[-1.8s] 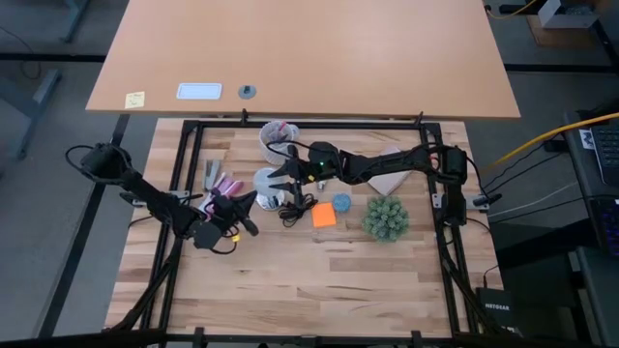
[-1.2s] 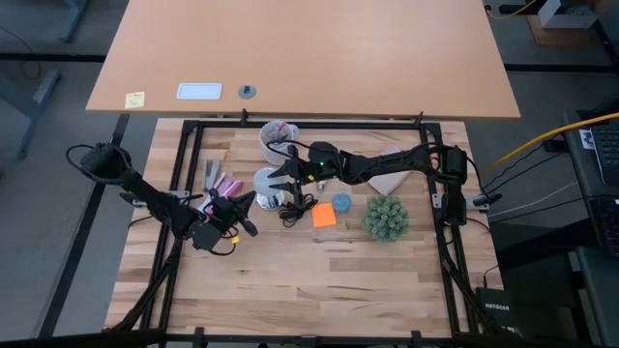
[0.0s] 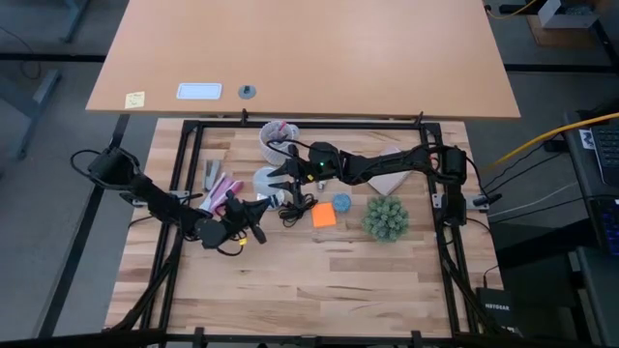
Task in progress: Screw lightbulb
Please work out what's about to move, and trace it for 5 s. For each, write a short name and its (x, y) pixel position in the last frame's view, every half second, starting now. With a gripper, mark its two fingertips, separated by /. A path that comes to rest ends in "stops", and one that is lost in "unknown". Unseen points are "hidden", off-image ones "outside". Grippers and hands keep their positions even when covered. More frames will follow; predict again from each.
robot's left gripper: (271, 200)/(271, 200) (271, 200)/(271, 200) (278, 203)/(278, 203) (279, 200)/(279, 200) (273, 191)/(273, 191) (273, 197)/(273, 197) (269, 193)/(269, 193) (258, 190)/(258, 190) (254, 183)/(254, 183) (259, 200)/(259, 200) (265, 198)/(265, 198)

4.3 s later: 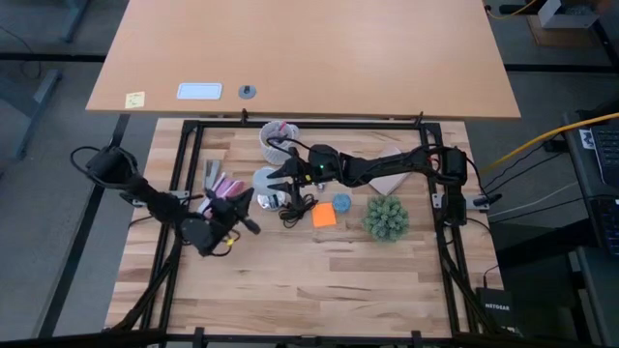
robot's left gripper: (253, 189)/(253, 189) (266, 201)/(266, 201) (261, 194)/(261, 194) (254, 189)/(254, 189) (251, 182)/(251, 182) (263, 201)/(263, 201) (266, 198)/(266, 198) (259, 192)/(259, 192) (253, 186)/(253, 186) (253, 189)/(253, 189) (270, 203)/(270, 203)

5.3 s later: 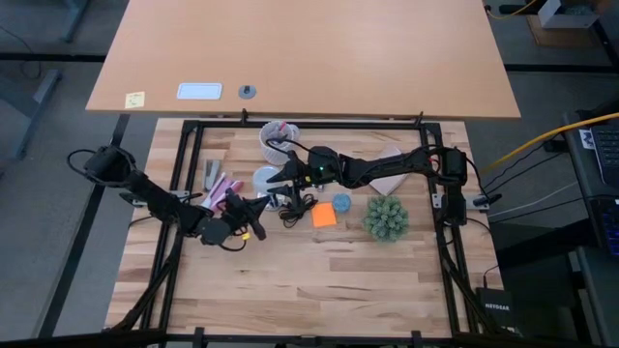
robot's left gripper: (270, 198)/(270, 198) (263, 192)/(263, 192) (258, 187)/(258, 187) (252, 182)/(252, 182) (254, 193)/(254, 193) (261, 200)/(261, 200) (263, 195)/(263, 195) (256, 190)/(256, 190) (254, 194)/(254, 194) (267, 199)/(267, 199) (258, 190)/(258, 190)

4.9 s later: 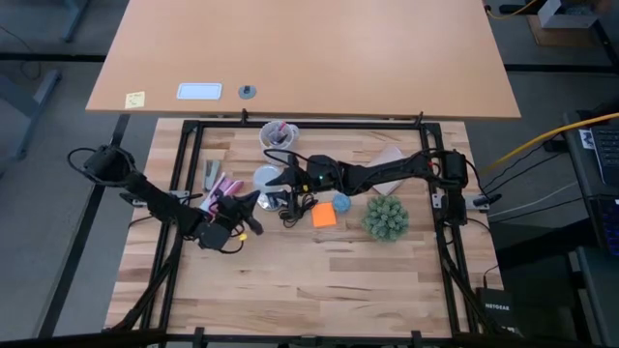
robot's left gripper: (260, 191)/(260, 191) (253, 186)/(253, 186) (254, 191)/(254, 191) (269, 200)/(269, 200) (270, 199)/(270, 199) (263, 192)/(263, 192) (258, 188)/(258, 188) (271, 199)/(271, 199) (271, 196)/(271, 196) (265, 202)/(265, 202) (266, 201)/(266, 201)
robot's right gripper: (266, 194)/(267, 185) (266, 196)/(267, 187) (266, 196)/(266, 187) (266, 195)/(266, 186) (266, 195)/(266, 186) (266, 195)/(266, 186) (266, 195)/(266, 186) (265, 194)/(265, 185) (265, 194)/(265, 186) (276, 169)/(277, 160) (281, 154)/(281, 152)

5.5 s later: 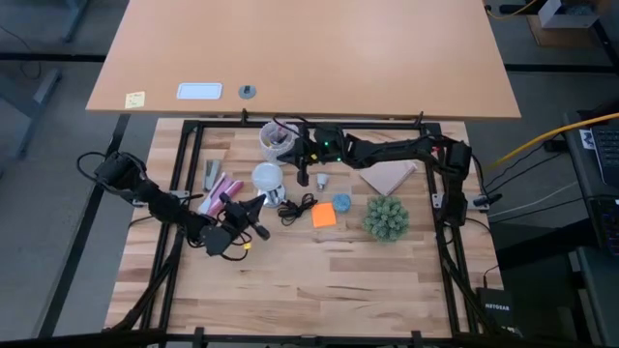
robot's right gripper: (277, 159)/(277, 159) (276, 165)/(276, 165) (277, 170)/(277, 169) (278, 159)/(278, 158) (273, 166)/(273, 165) (274, 169)/(274, 168) (274, 173)/(274, 172) (276, 183)/(276, 182) (275, 193)/(275, 192) (282, 197)/(282, 196) (283, 170)/(284, 169)

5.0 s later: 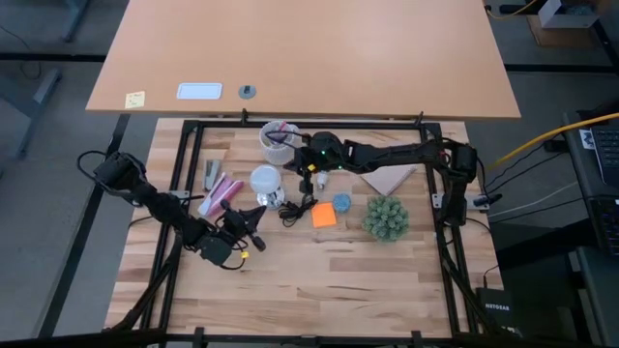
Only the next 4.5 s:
robot's left gripper: (266, 207)/(266, 207) (264, 199)/(264, 199) (263, 198)/(263, 198) (258, 194)/(258, 194) (258, 193)/(258, 193) (258, 193)/(258, 193) (258, 193)/(258, 193) (259, 194)/(259, 194) (258, 198)/(258, 198) (256, 215)/(256, 215)
robot's right gripper: (283, 170)/(284, 169) (278, 162)/(278, 161) (277, 164)/(277, 163) (276, 170)/(276, 169) (276, 176)/(276, 175) (277, 181)/(277, 180) (277, 184)/(277, 183) (280, 193)/(279, 192) (281, 197)/(281, 196) (279, 171)/(279, 170)

